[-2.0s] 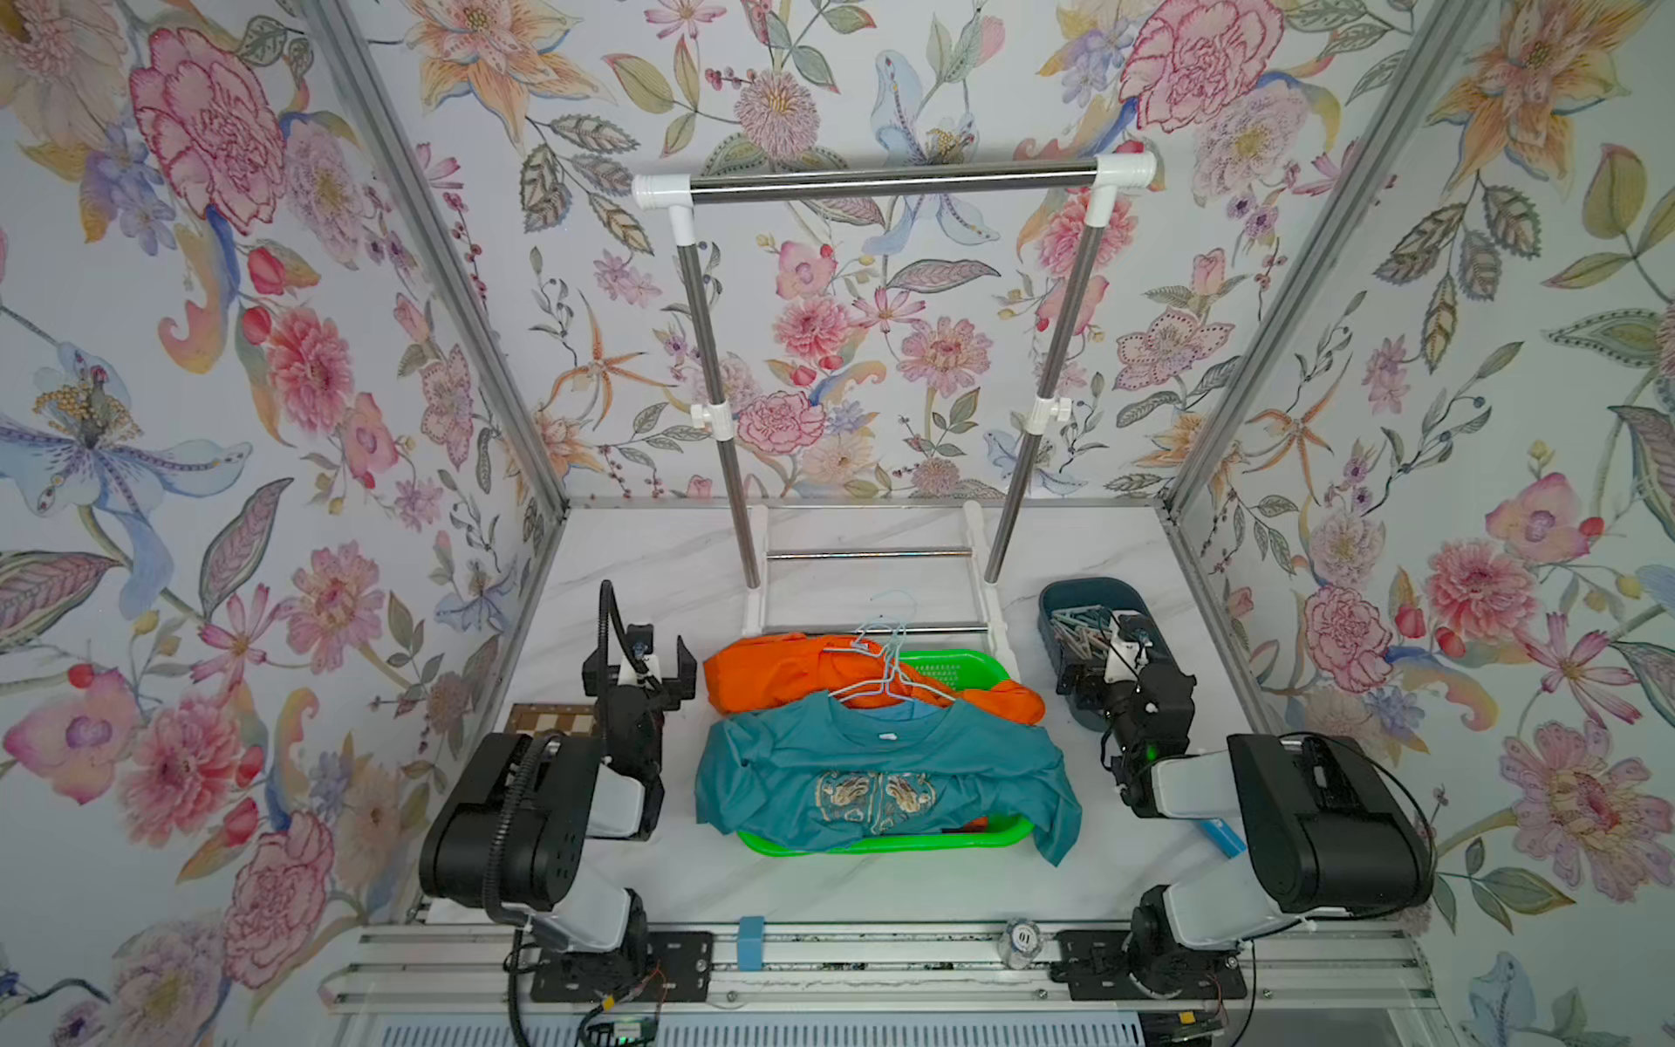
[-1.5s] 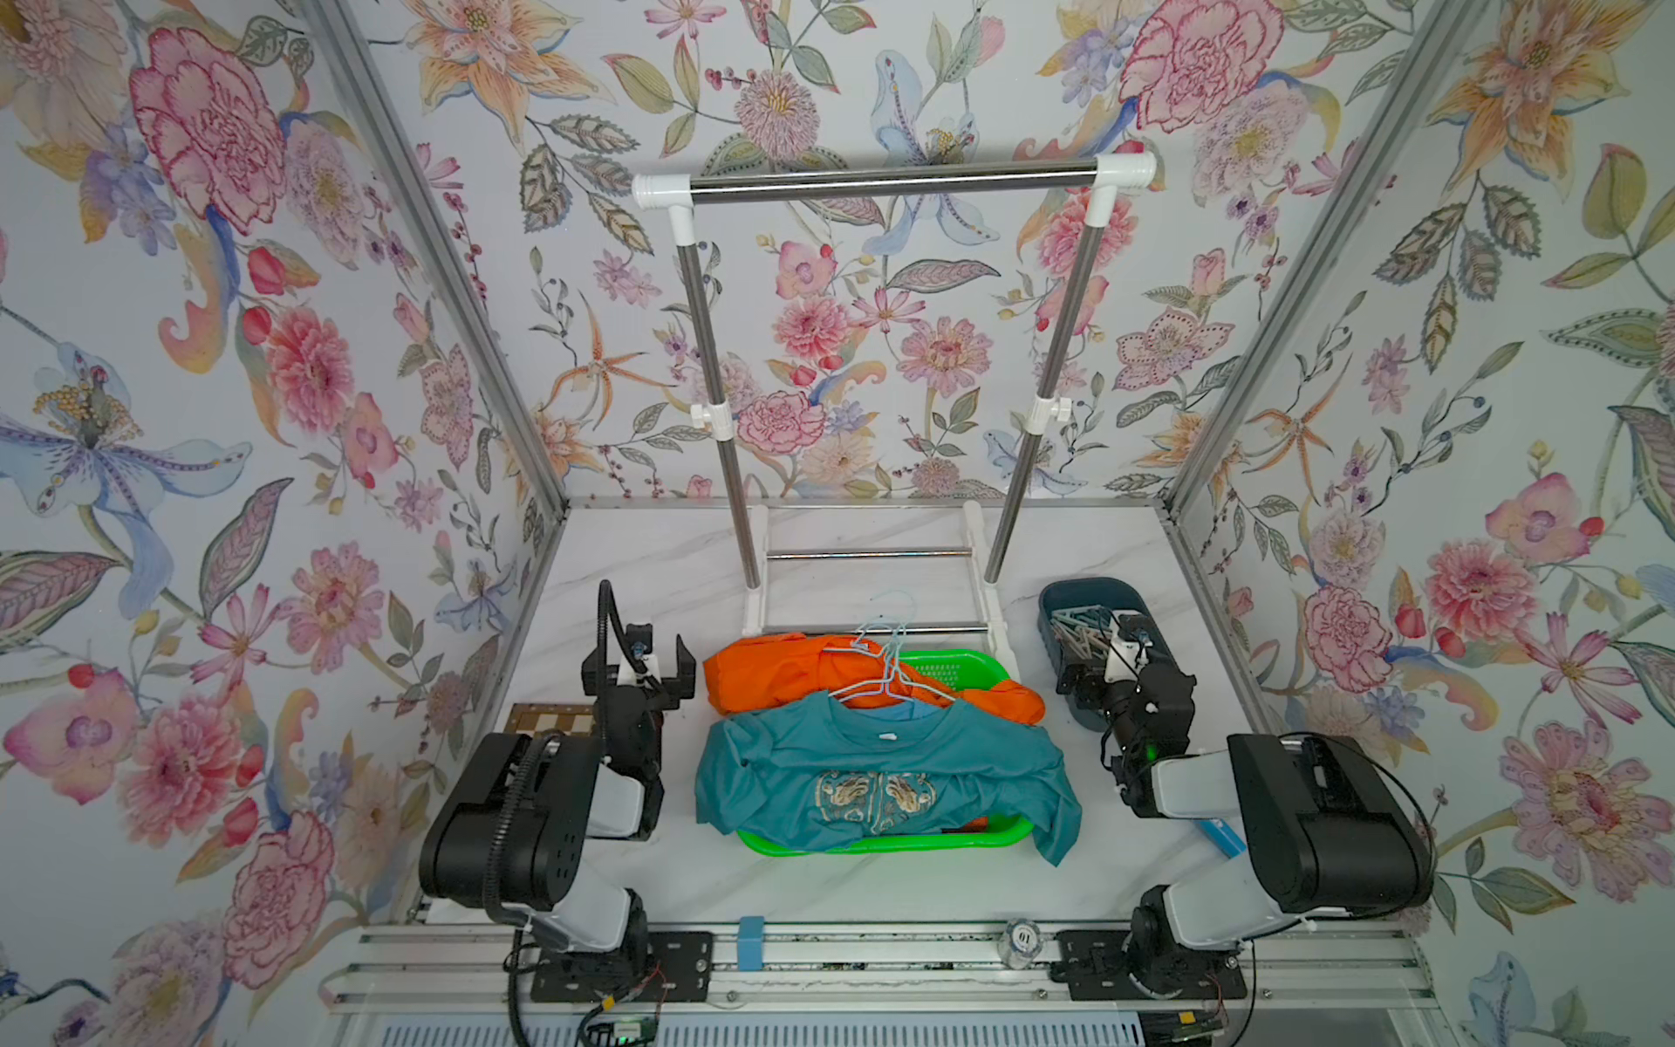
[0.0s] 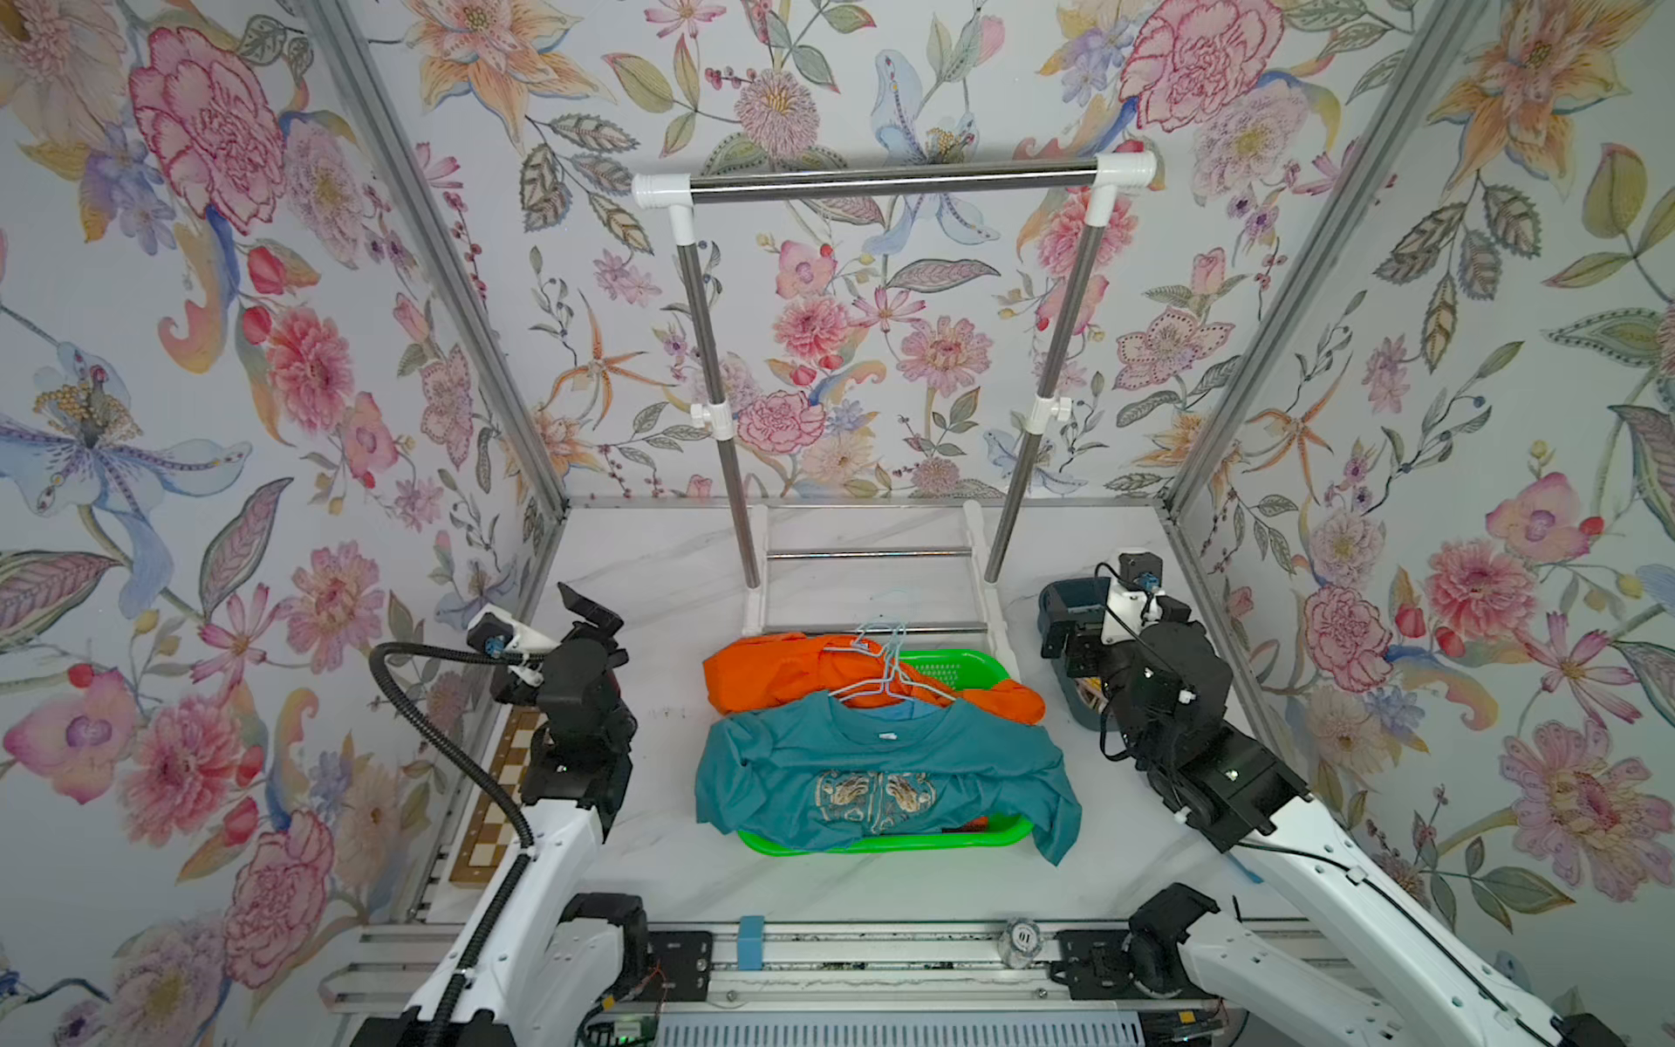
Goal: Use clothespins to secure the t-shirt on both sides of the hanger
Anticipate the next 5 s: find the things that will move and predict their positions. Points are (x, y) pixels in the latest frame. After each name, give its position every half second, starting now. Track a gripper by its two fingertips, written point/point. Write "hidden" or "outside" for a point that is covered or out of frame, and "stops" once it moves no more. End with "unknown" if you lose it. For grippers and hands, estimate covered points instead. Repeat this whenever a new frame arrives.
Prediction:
teal printed t-shirt: (885, 772) (885, 772) (885, 772) (885, 772) (883, 766) (879, 751) (884, 734) stops
white wire hanger: (885, 696) (885, 696) (885, 696) (885, 696) (885, 690) (885, 673) (886, 645) (875, 635) (866, 634) stops
robot's left gripper: (508, 646)/(564, 587) (606, 596)/(666, 570) (708, 600)/(768, 594) (733, 598)/(798, 597) (748, 593)/(811, 596) (756, 596)/(817, 601) (798, 602)/(857, 625) (788, 587)/(850, 623) (786, 581)/(843, 627) (803, 593)/(844, 634) (828, 622)/(835, 630)
robot's right gripper: (1052, 591)/(1134, 588) (934, 669)/(953, 658) (907, 701)/(922, 689) (902, 678)/(921, 665) (898, 683)/(906, 677) (910, 649)/(914, 646) (904, 617)/(905, 616) (881, 623)/(882, 622) (864, 616)/(865, 615) (850, 634)/(851, 633) (848, 627)/(848, 626)

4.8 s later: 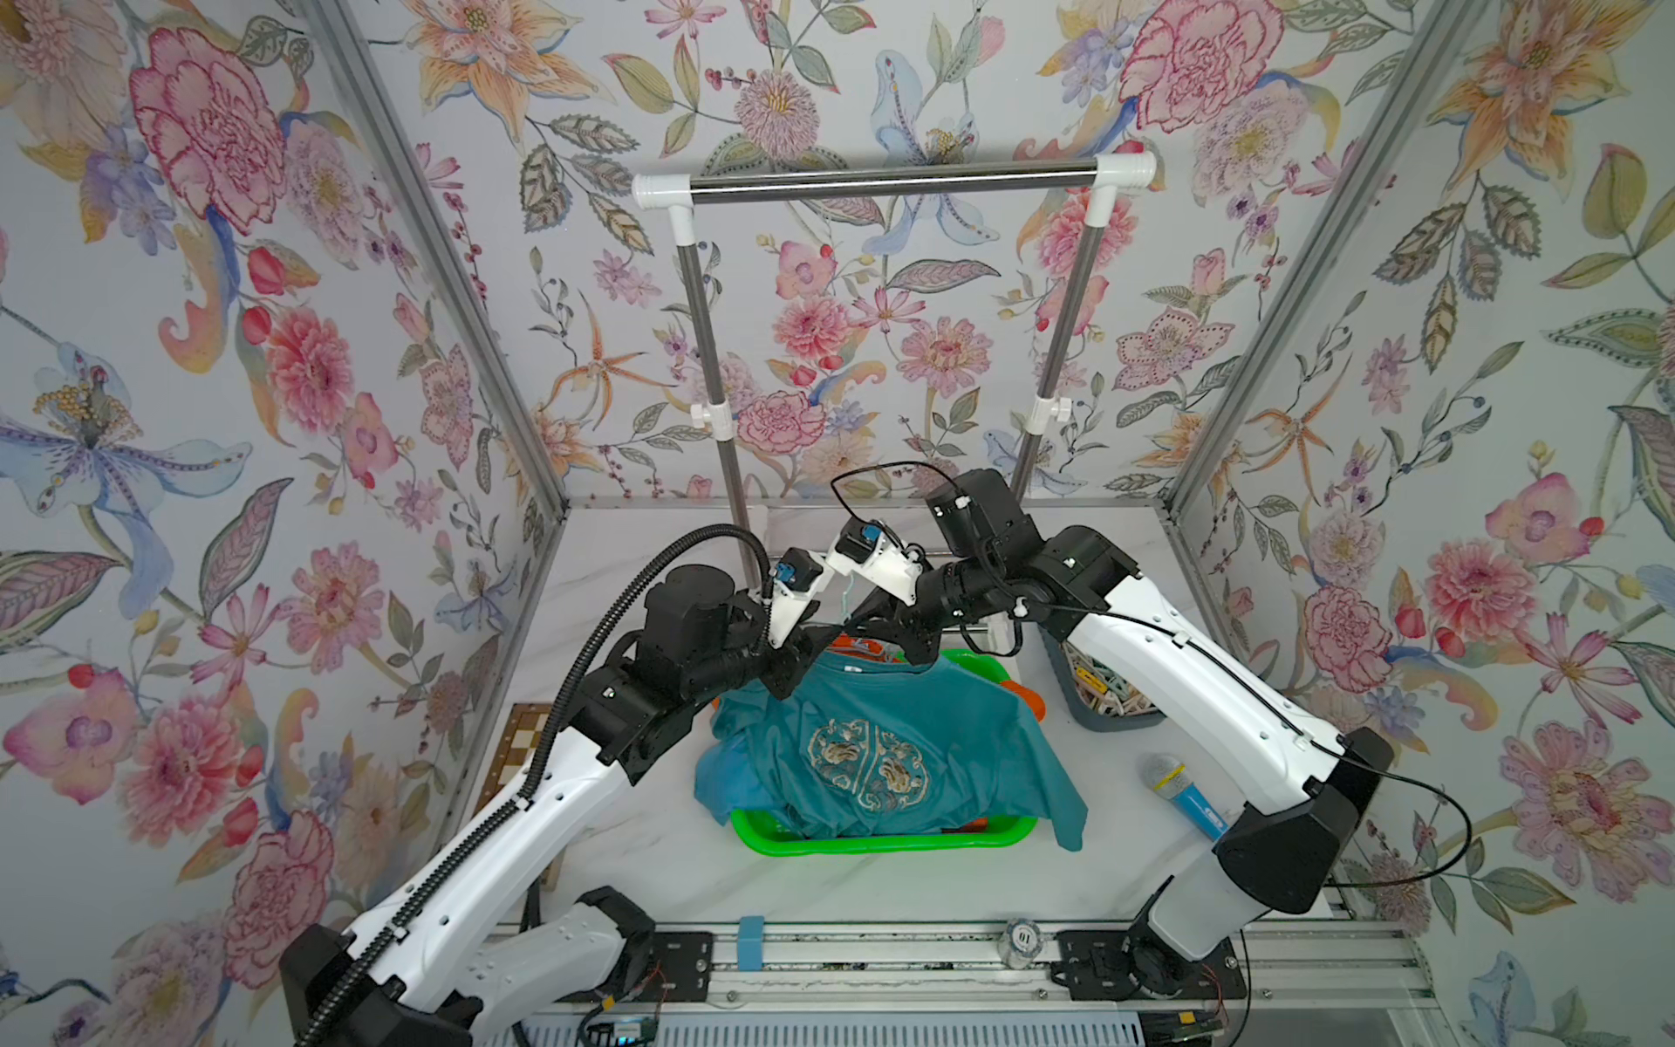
teal printed t-shirt: (892, 738) (881, 729) (870, 719) (869, 712) (876, 716) stops
robot's left gripper: (819, 607)/(839, 629) (834, 634)/(835, 636) (805, 608)/(807, 610) (813, 623)/(815, 625) (838, 634)/(840, 638) (843, 637)/(844, 640) stops
robot's right gripper: (847, 630)/(847, 630) (849, 629)/(850, 624) (857, 649)/(876, 581) (1032, 548)/(1086, 529) (1124, 623)/(1155, 630) (1109, 660)/(1133, 668) (1075, 638)/(1109, 648) (1062, 630)/(1096, 637) stops

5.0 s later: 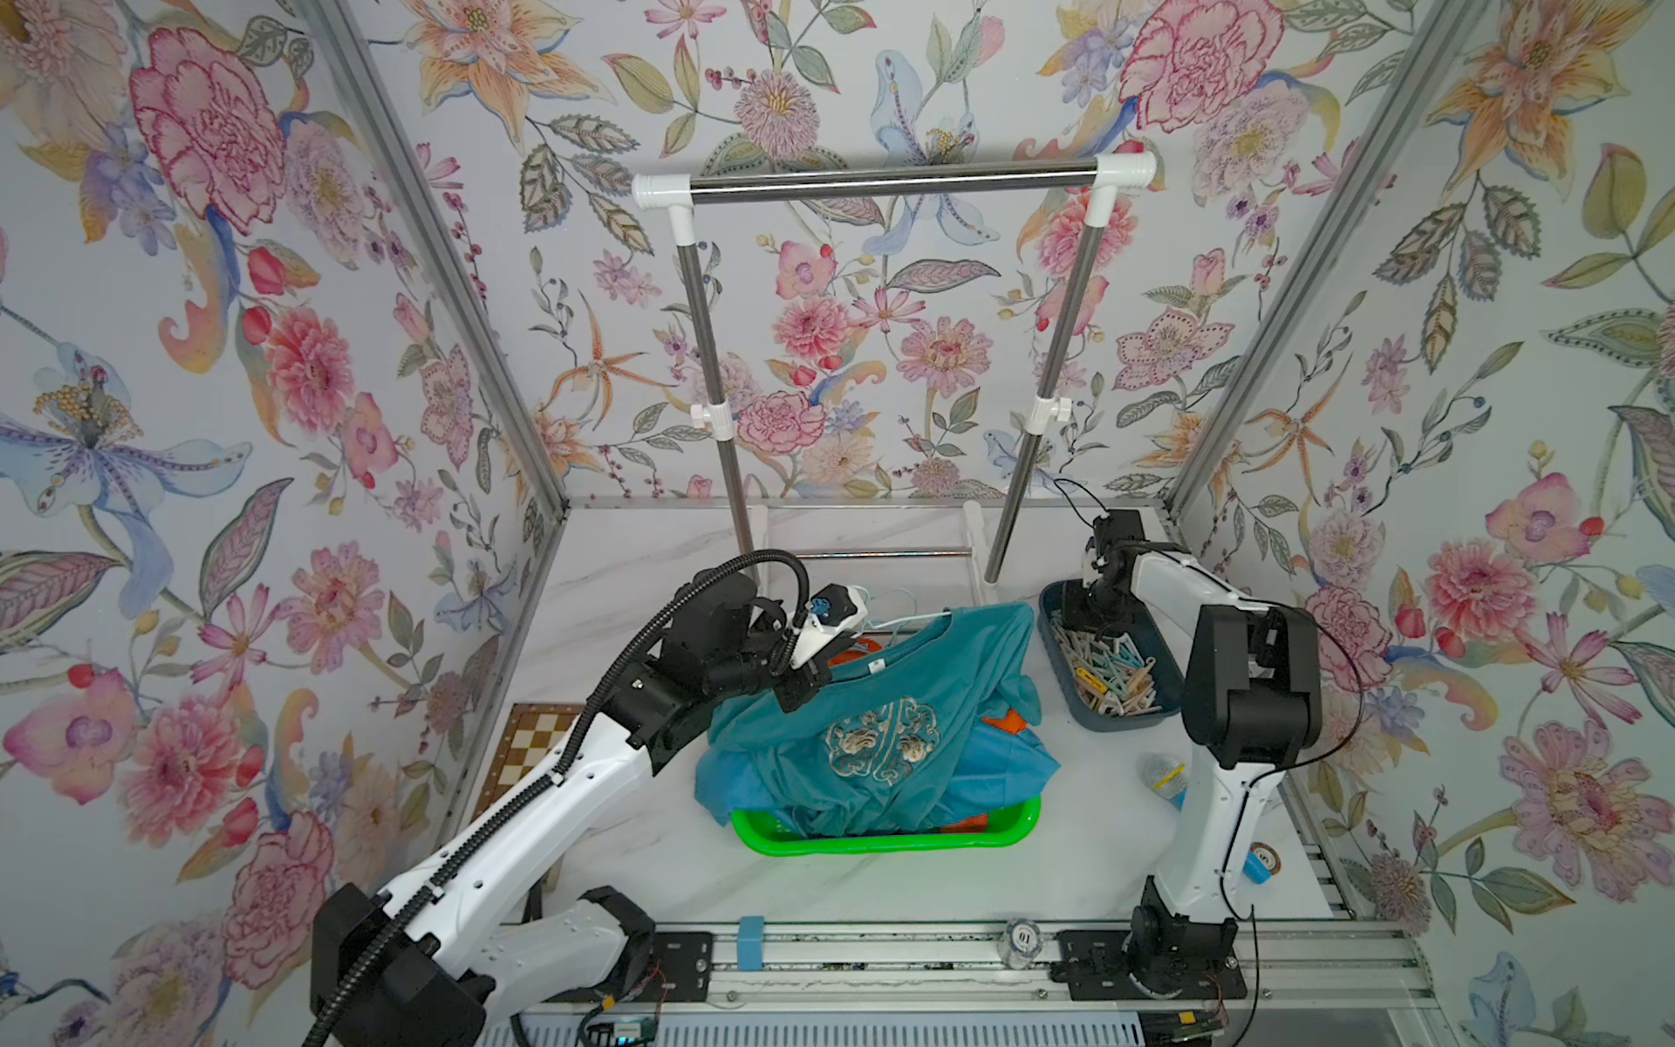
white clothespin: hidden (1076, 628) (1076, 628) (1076, 628) (1076, 628) (1076, 628) (1084, 616) (1082, 612) (1078, 602) (1018, 581) (966, 573)
robot's left gripper: (852, 640)/(853, 642) (851, 639)/(853, 642) (852, 639)/(854, 644) (852, 635)/(857, 644) (846, 626)/(861, 654) (832, 600)/(875, 663) (828, 599)/(876, 656) (826, 591)/(880, 633) (850, 594)/(899, 633) (881, 591)/(923, 628) (918, 557)/(949, 598)
robot's right gripper: (1064, 625)/(1087, 628) (1073, 619)/(1094, 624) (1081, 612)/(1100, 618) (1068, 620)/(1101, 634) (1068, 620)/(1091, 630) (1058, 618)/(1077, 625) (1072, 603)/(1087, 610) (1071, 609)/(1084, 617) (1079, 578)/(1092, 584) (1012, 554)/(1024, 553) (959, 551)/(966, 545)

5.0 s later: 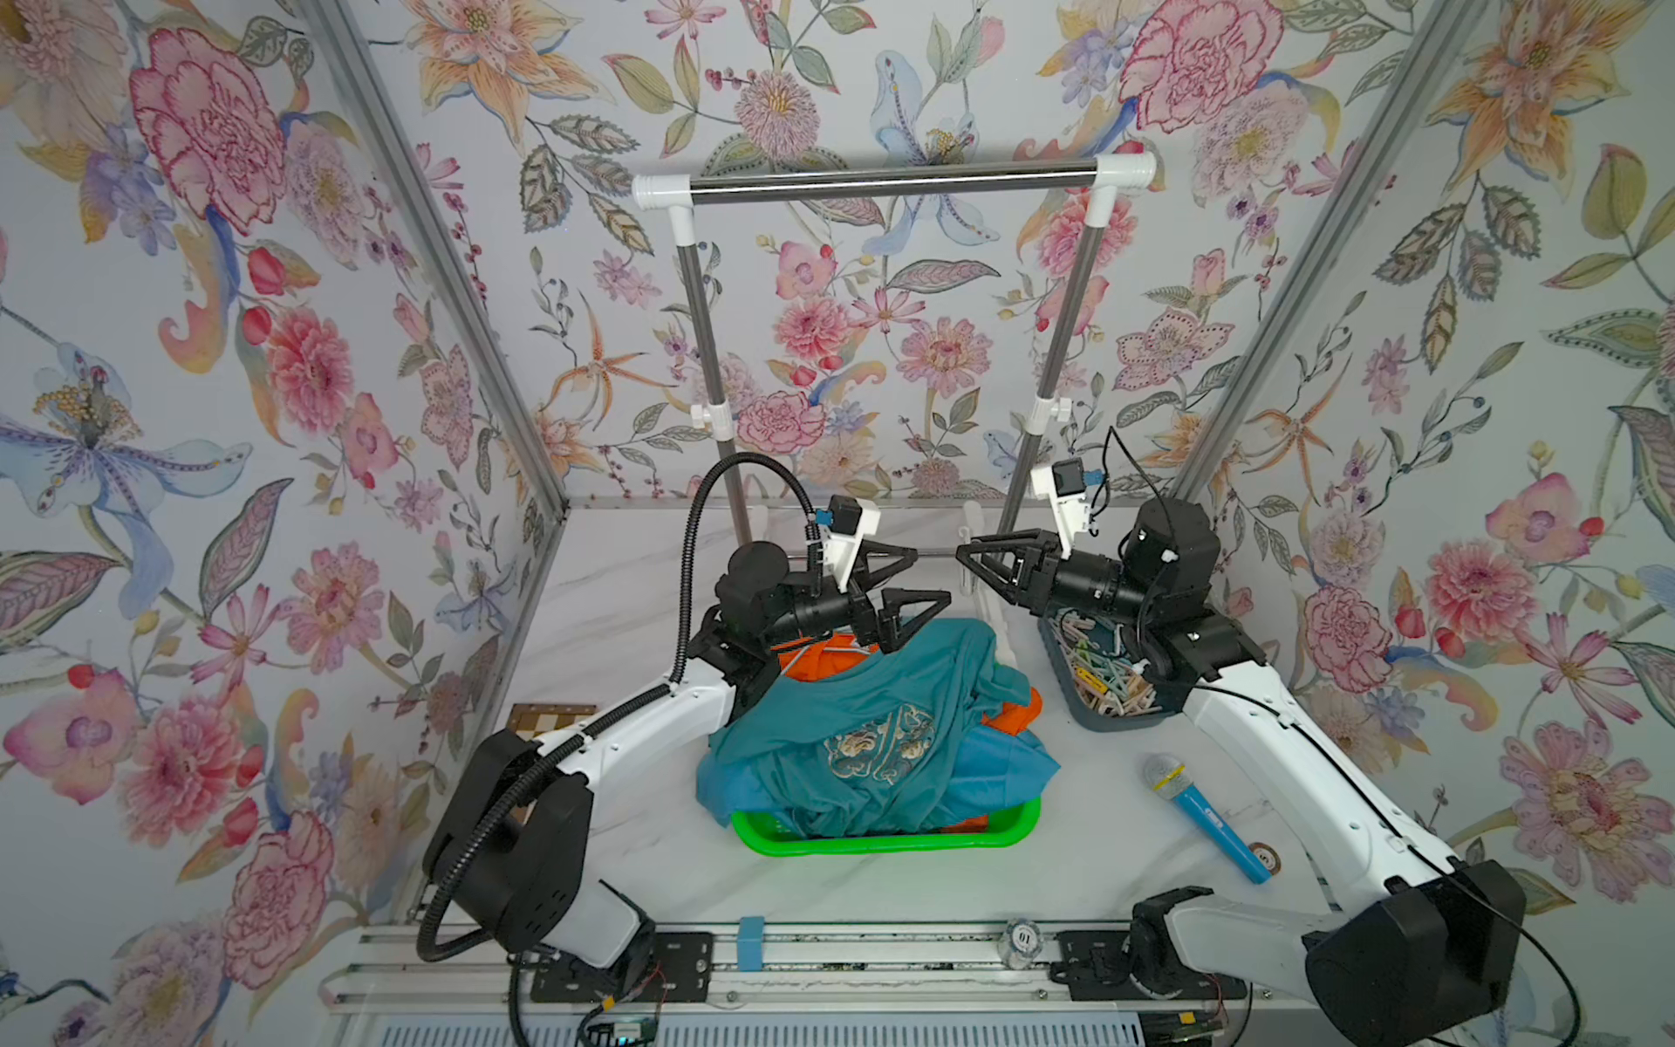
white clothespin: (966, 573) (943, 567) (935, 565) (936, 571) (938, 581) (938, 588) (933, 582) stops
robot's left gripper: (918, 557)/(949, 598) (946, 557)/(948, 602) (947, 571)/(947, 598) (947, 581)/(946, 593) (946, 582)/(946, 590) (940, 579)/(943, 588) (937, 580)/(940, 589) (936, 580)/(939, 589) (936, 581)/(939, 590) (934, 577)/(937, 587) (925, 554)/(940, 603)
robot's right gripper: (959, 551)/(966, 545) (932, 559)/(934, 551) (925, 561)/(925, 552) (923, 569)/(924, 555) (927, 578)/(930, 559) (928, 546)/(933, 522) (921, 554)/(923, 533) stops

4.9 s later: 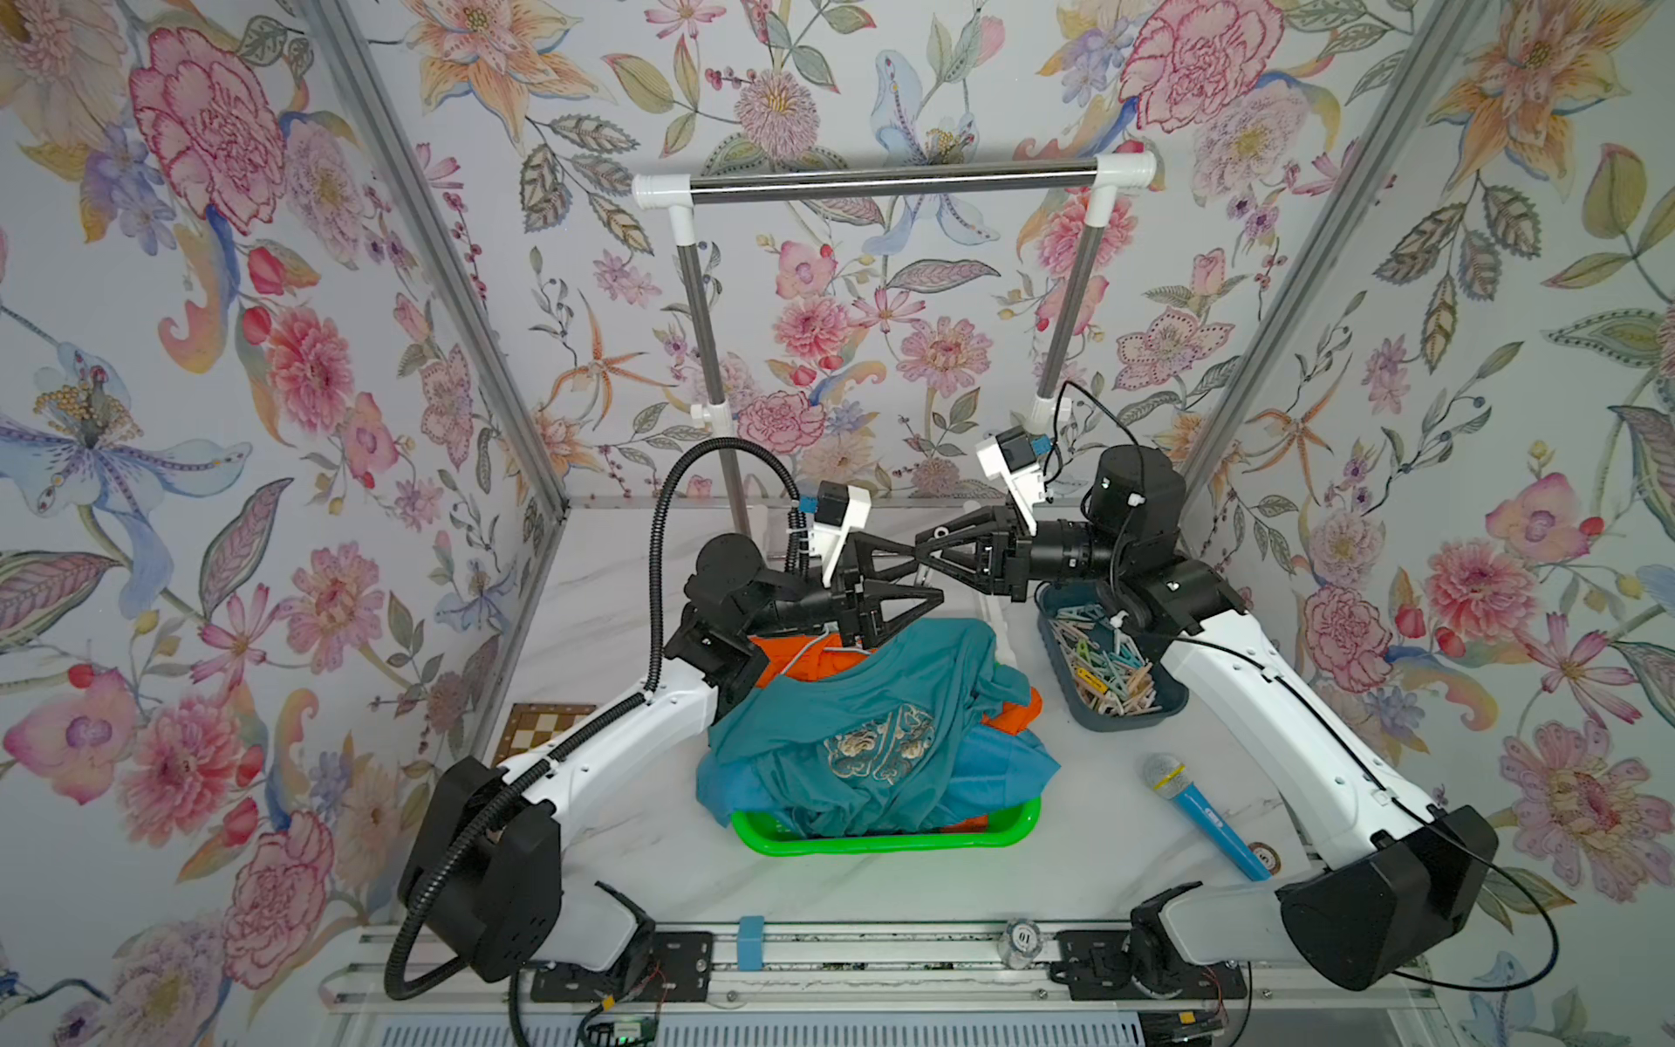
white clothespin: (924, 571) (954, 562) (983, 554) stops
robot's left gripper: (929, 558)/(940, 594) (862, 550)/(897, 602) (784, 557)/(837, 576) (782, 594)/(829, 604) (791, 603)/(837, 609) (794, 619)/(840, 618) (813, 614)/(843, 609) (831, 598)/(839, 597) (833, 563)/(834, 564) (809, 614)/(847, 614) (826, 616)/(853, 613)
robot's right gripper: (917, 552)/(917, 542) (961, 510)/(963, 505) (978, 523)/(981, 519) stops

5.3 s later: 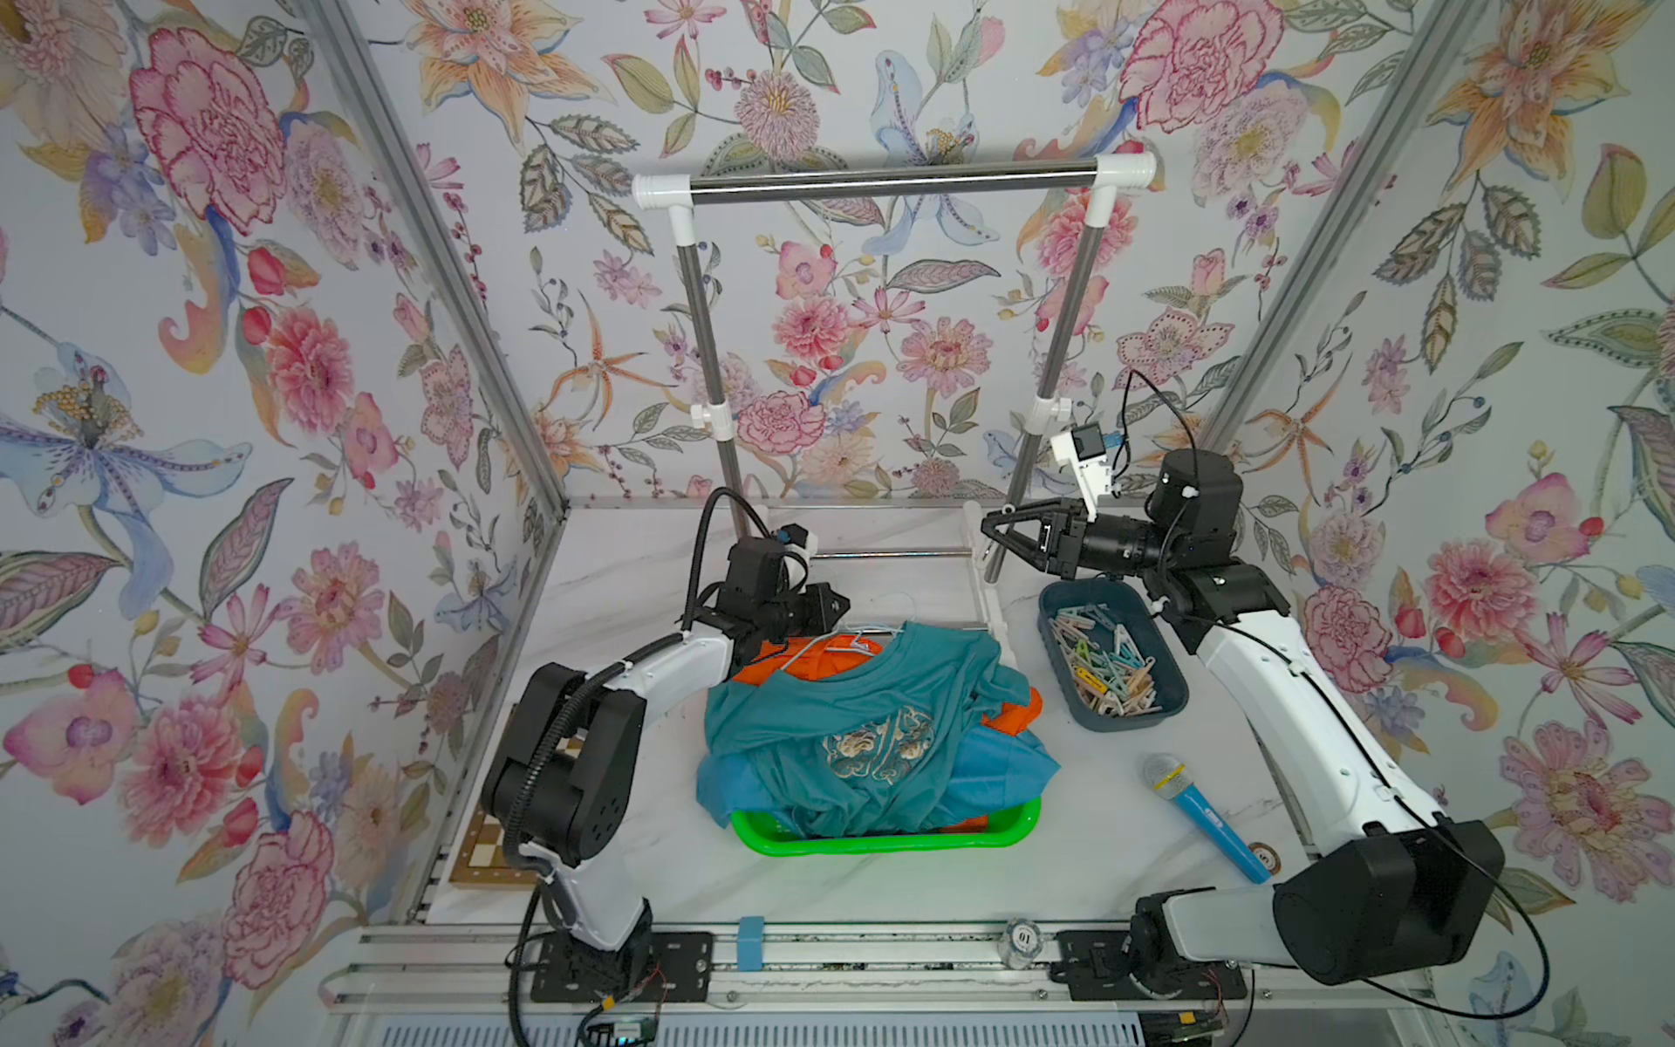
teal printed t-shirt: (869, 730) (861, 720) (847, 690) (836, 654) (848, 644) (841, 645) (845, 650) stops
white wire hanger: (843, 657) (837, 623) (829, 559) (828, 486) (830, 464) (830, 469) (833, 472) stops
white clothespin: (992, 552) (989, 552) (982, 532) (995, 488) (993, 475) (984, 485) (982, 500) (986, 510) (990, 513) (981, 525) (979, 531)
robot's left gripper: (845, 605)/(850, 605) (854, 575)/(857, 576) (836, 507)/(838, 508) (831, 432)/(834, 434) (833, 407)/(835, 409) (836, 413)/(839, 415) stops
robot's right gripper: (984, 524)/(988, 520) (981, 526)/(986, 521) (976, 506)/(980, 501) (991, 461)/(995, 452) (987, 447)/(990, 437) (980, 456)/(982, 446) (977, 473)/(977, 462) (987, 480)/(985, 470) (989, 486)/(986, 475) (976, 500)/(972, 489) (976, 509)/(974, 496)

